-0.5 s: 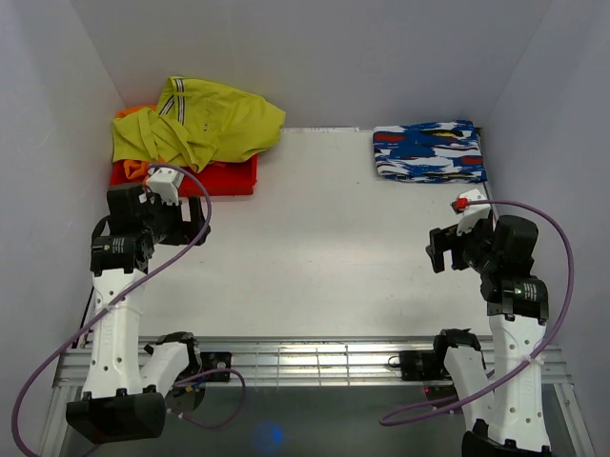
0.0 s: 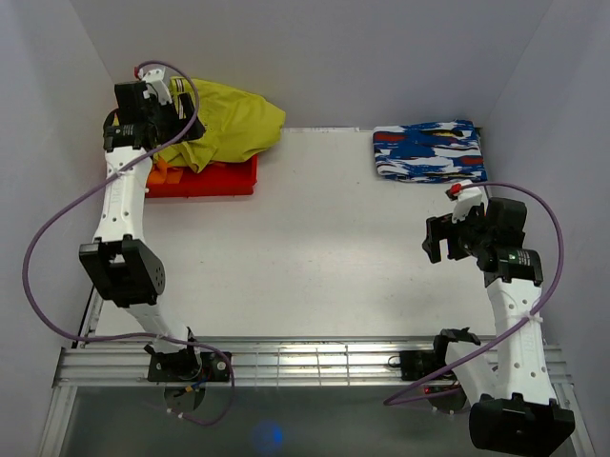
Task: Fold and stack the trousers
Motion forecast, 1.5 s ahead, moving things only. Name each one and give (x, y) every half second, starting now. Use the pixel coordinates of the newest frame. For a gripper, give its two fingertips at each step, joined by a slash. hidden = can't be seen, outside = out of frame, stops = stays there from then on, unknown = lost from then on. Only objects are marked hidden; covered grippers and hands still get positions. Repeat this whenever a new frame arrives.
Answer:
robot's left gripper: (173, 135)/(203, 129) (163, 132)/(187, 122) (169, 138)/(192, 130) (184, 128)/(186, 128)

